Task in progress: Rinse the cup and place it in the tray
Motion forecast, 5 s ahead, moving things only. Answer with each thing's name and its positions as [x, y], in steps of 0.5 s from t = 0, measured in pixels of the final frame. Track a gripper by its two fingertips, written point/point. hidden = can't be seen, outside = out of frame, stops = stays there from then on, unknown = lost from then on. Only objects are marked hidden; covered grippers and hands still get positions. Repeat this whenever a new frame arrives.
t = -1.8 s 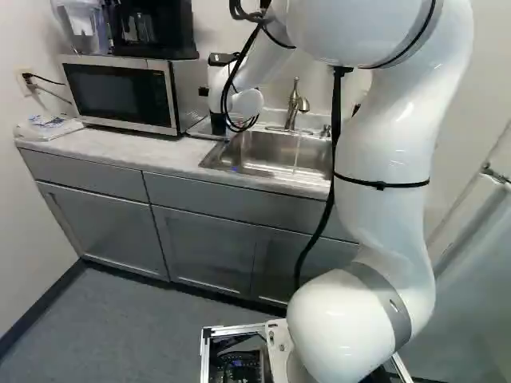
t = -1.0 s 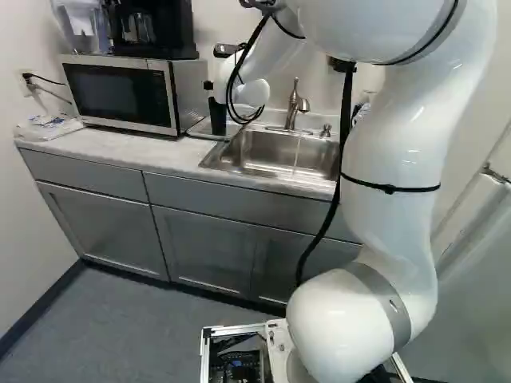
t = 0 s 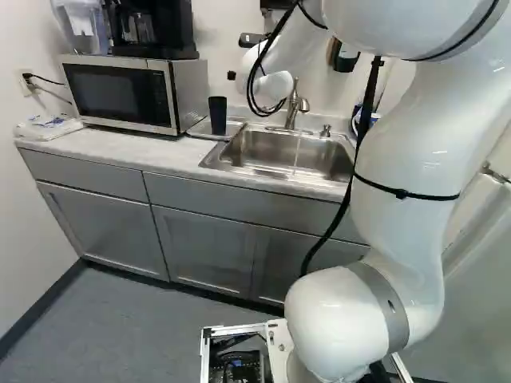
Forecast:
black robot gripper: [233, 77]/[265, 81] [243, 72]/[276, 76] [254, 67]/[287, 71] [263, 64]/[297, 67] [266, 66]/[300, 70] [264, 71]/[298, 74] [264, 72]/[298, 75] [265, 74]/[300, 77] [265, 78]/[301, 81] [265, 81]/[302, 84] [265, 76]/[302, 79]

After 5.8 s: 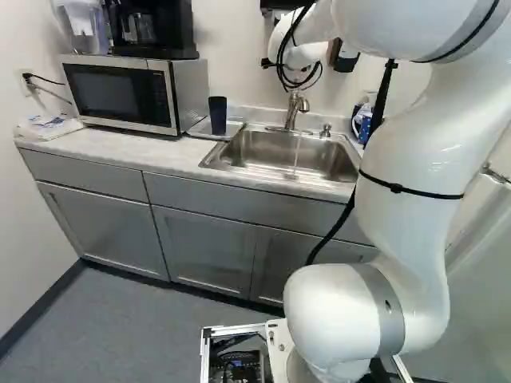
black robot gripper: [266, 68]/[303, 71] [265, 65]/[300, 68] [264, 65]/[298, 68] [264, 69]/[298, 72] [264, 73]/[298, 76] [263, 78]/[298, 81] [264, 82]/[300, 85] [266, 80]/[303, 84] [270, 76]/[308, 80] [276, 81]/[316, 85] [282, 86]/[323, 90]

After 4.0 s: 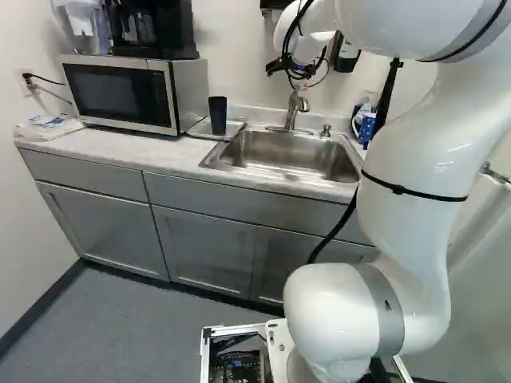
black robot gripper: [270, 76]/[308, 80] [276, 81]/[316, 85] [282, 86]/[323, 90] [285, 97]/[327, 101] [286, 113]/[328, 117] [285, 125]/[329, 129] [285, 129]/[329, 132] stops

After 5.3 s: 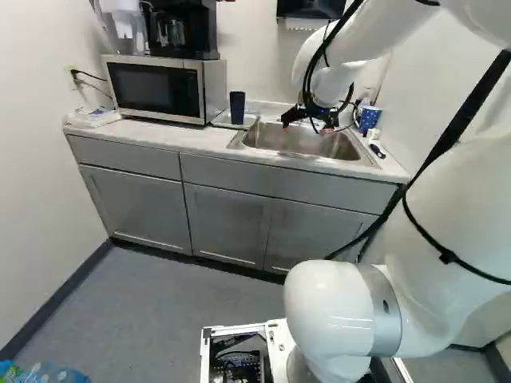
black robot gripper: [285, 129]/[329, 132] [285, 129]/[329, 132] [285, 129]/[329, 132] [285, 129]/[329, 132] [285, 129]/[329, 132] [285, 130]/[329, 133] [283, 133]/[327, 136] [280, 138]/[323, 141] [275, 146]/[319, 149] [271, 156]/[315, 159] [267, 167]/[311, 169]

